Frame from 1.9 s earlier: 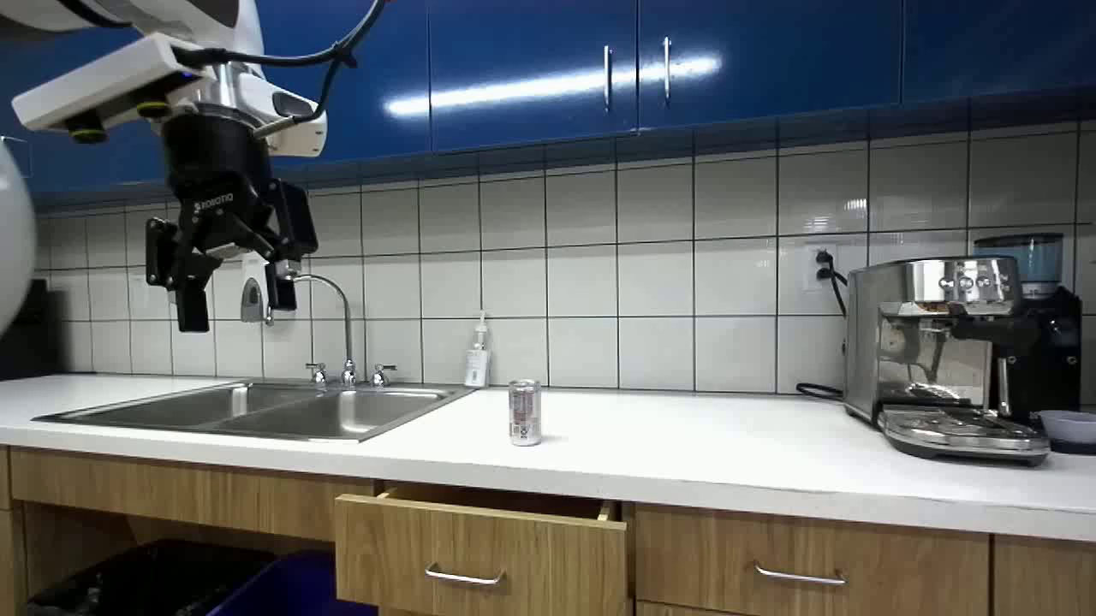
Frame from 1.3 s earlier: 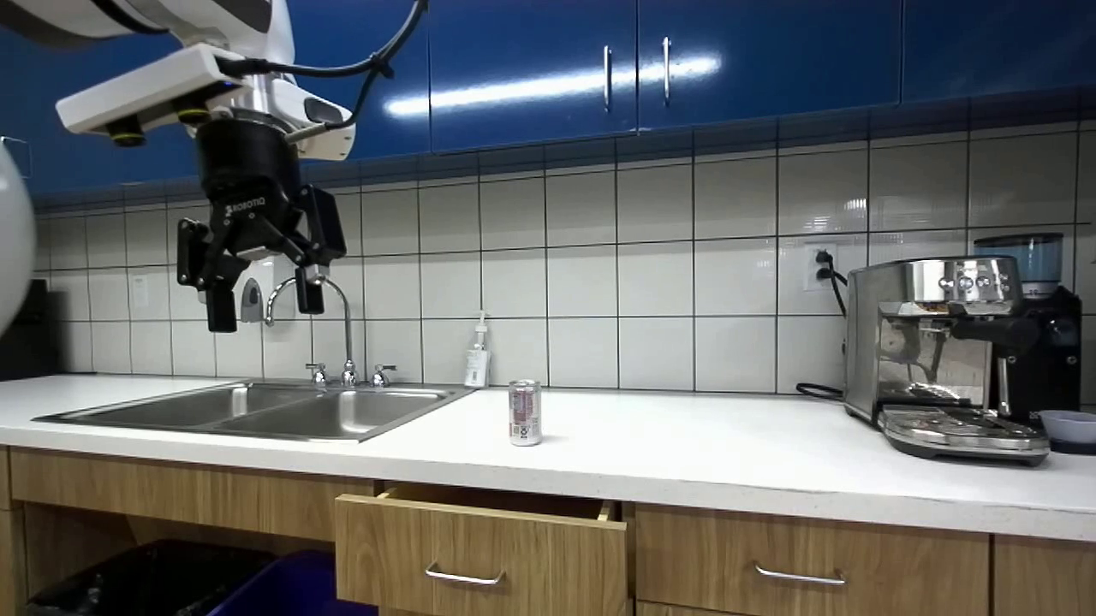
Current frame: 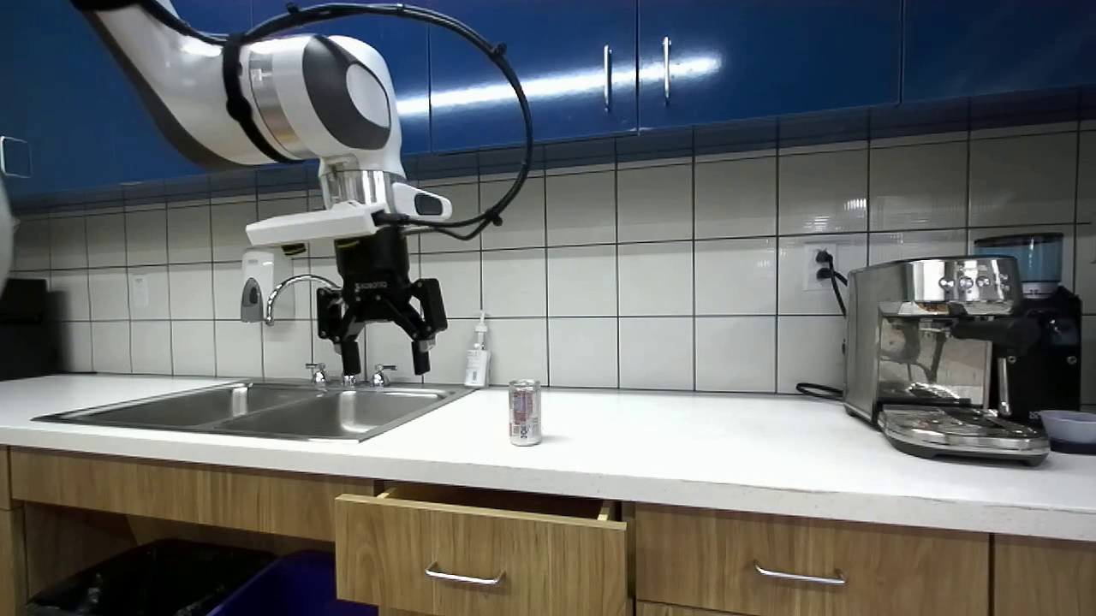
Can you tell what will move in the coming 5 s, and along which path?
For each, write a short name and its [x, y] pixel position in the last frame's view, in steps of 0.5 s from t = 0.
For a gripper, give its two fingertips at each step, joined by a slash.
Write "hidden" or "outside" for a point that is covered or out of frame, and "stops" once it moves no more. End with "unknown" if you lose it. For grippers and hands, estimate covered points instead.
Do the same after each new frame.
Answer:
gripper: [422, 373]/[356, 375] [454, 399]/[391, 399] [460, 402]/[397, 402] [465, 407]/[402, 408] [474, 430]/[411, 431] [481, 445]/[420, 446] [483, 460]/[423, 460] [481, 471]/[422, 471] [482, 480]/[424, 480] [486, 485]/[429, 486] [488, 498]/[432, 499]

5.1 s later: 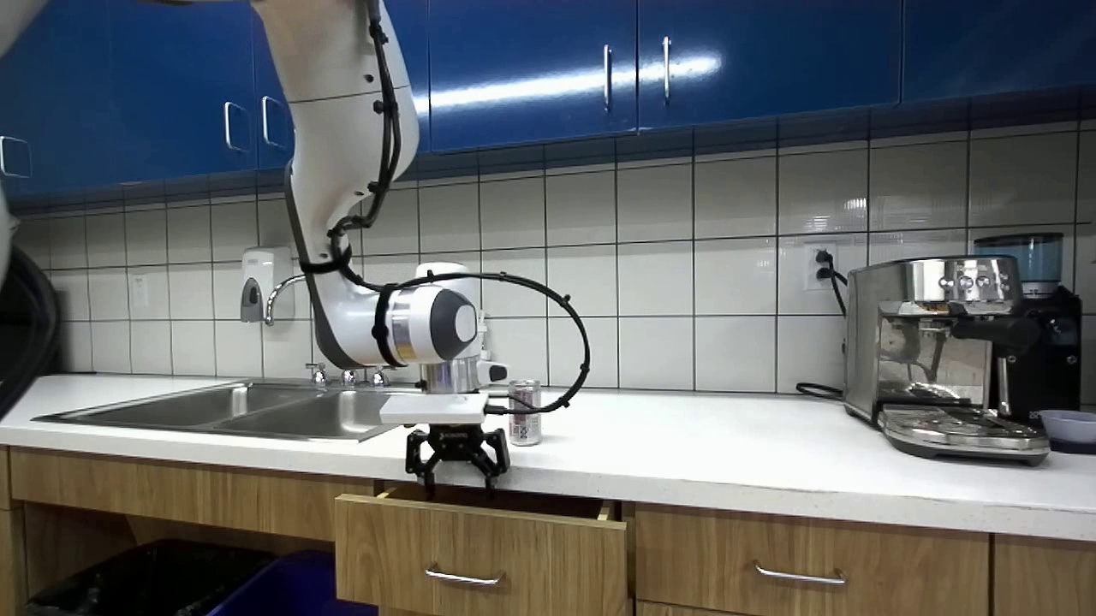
wooden drawer: [481, 551] [481, 551] [481, 551] [481, 551] [481, 551] [477, 554] [473, 556] [466, 558] [459, 560] [454, 561] [449, 563]
gripper: [488, 499]/[432, 501] [488, 502]/[432, 503] [486, 507]/[430, 508] [484, 510]/[429, 509] [482, 514]/[427, 510] [478, 518]/[423, 514] [473, 525]/[415, 520] [458, 535]/[398, 530] [435, 546]/[374, 539] [424, 557]/[360, 550] [414, 567]/[348, 559]

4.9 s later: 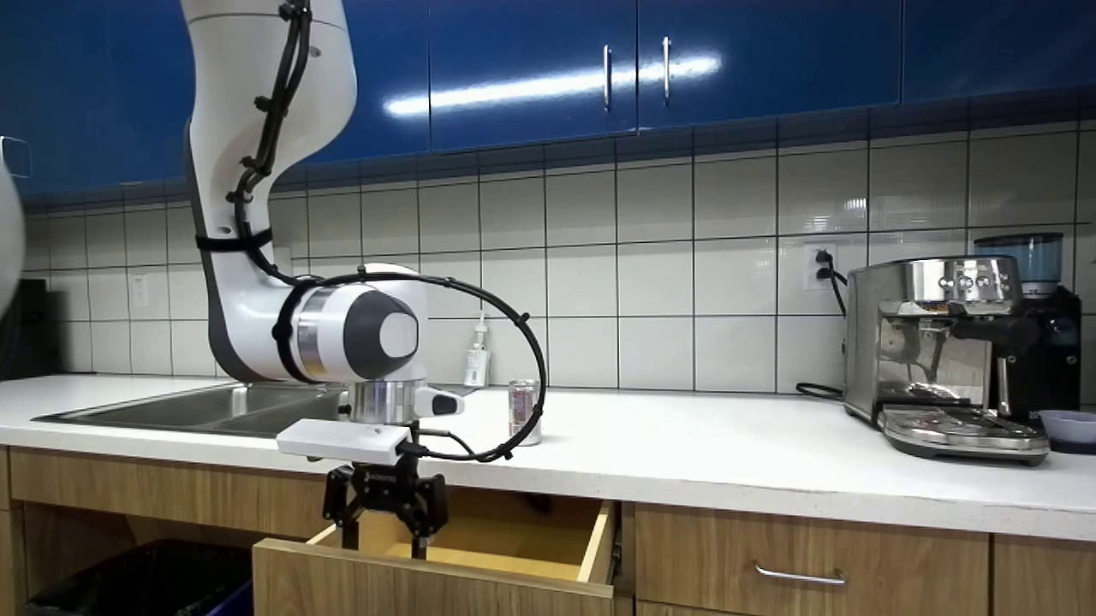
gripper: [416, 565]/[350, 557] [411, 568]/[345, 560] [409, 537]/[346, 528] [427, 489]/[366, 480] [469, 445]/[411, 438] [483, 430]/[426, 423] [487, 424]/[431, 417] [515, 390]/[461, 386] [537, 372]/[485, 370] [554, 372]/[504, 370] [556, 370]/[508, 370]

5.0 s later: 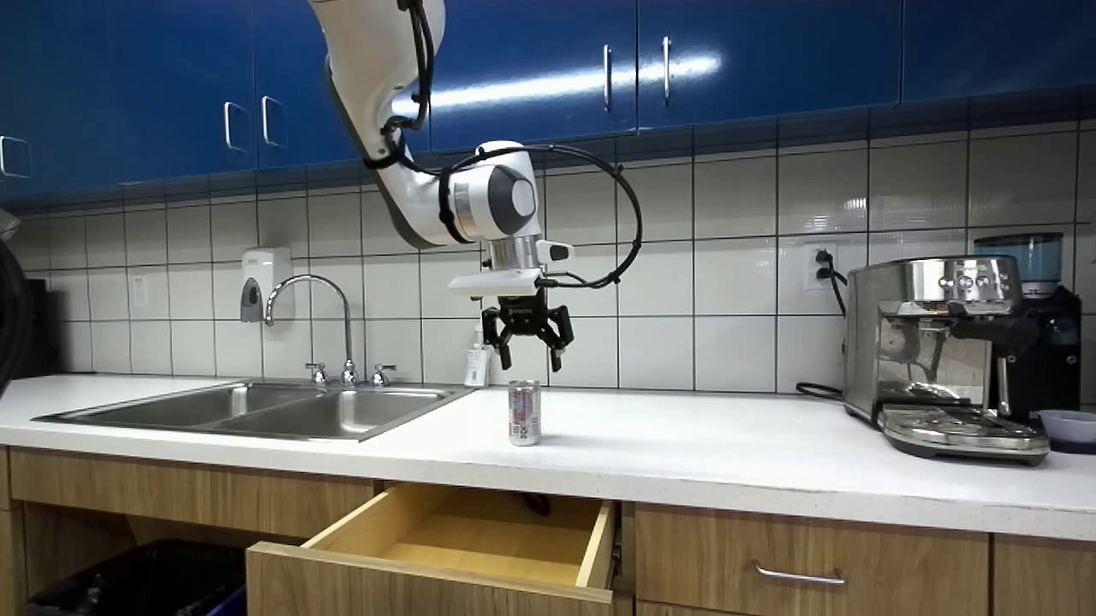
gripper: [556, 370]/[508, 370] [548, 358]/[501, 358] [549, 358]/[503, 358] [549, 357]/[503, 357] [543, 376]/[497, 376] [544, 392]/[498, 392] [545, 396]/[500, 396] [542, 400]/[511, 401] [543, 399]/[513, 401] [539, 386]/[507, 389] [536, 380]/[503, 385]

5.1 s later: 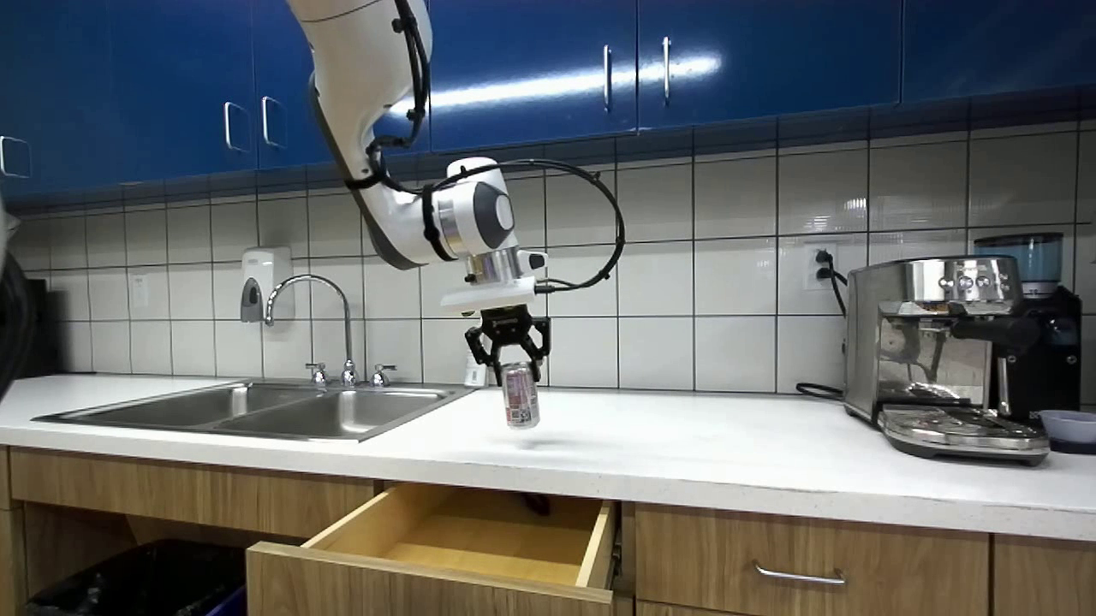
silver soda can: [519, 395] [511, 400] [493, 411] [472, 424] [456, 443] [448, 465] [442, 489] [443, 509] [450, 527] [455, 530] [458, 533]
gripper: [536, 380]/[503, 385] [530, 385]/[496, 389] [515, 395]/[480, 397] [492, 406]/[456, 407] [477, 424]/[439, 425] [467, 446]/[428, 447] [463, 467]/[423, 468] [465, 492]/[425, 492] [472, 509]/[434, 509] [475, 514]/[438, 514] [477, 519]/[442, 519]

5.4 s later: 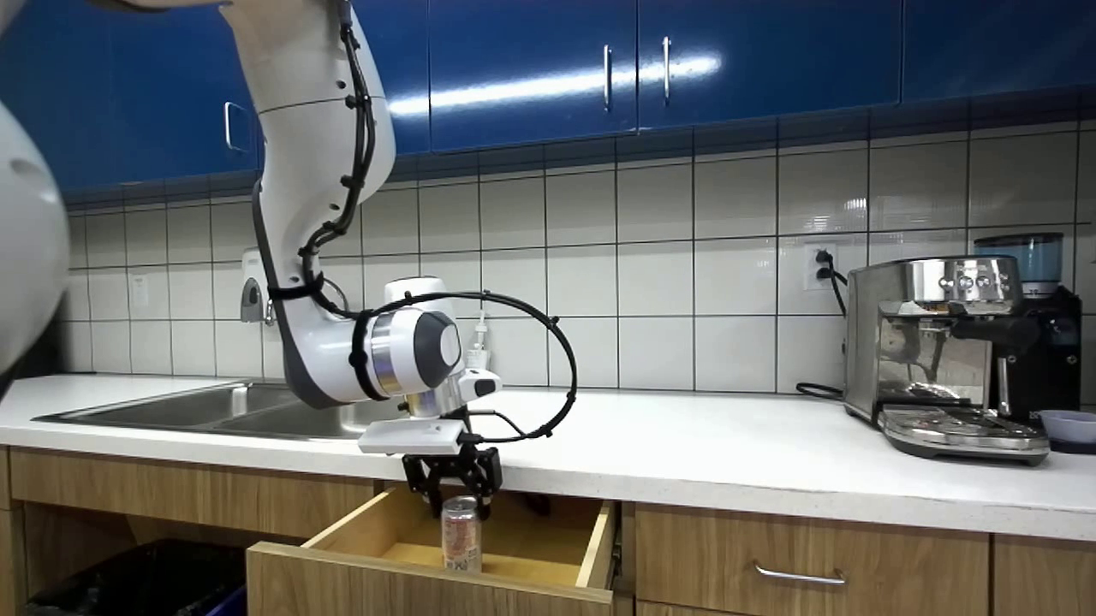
gripper: [483, 516]/[439, 516] [487, 504]/[434, 505] [478, 497]/[424, 498] [472, 497]/[417, 497] [472, 500]/[417, 499] [454, 510]/[396, 509] [435, 514]/[373, 511] [419, 516]/[353, 512] [405, 522]/[333, 516] [395, 531]/[320, 524] [395, 532]/[320, 526]

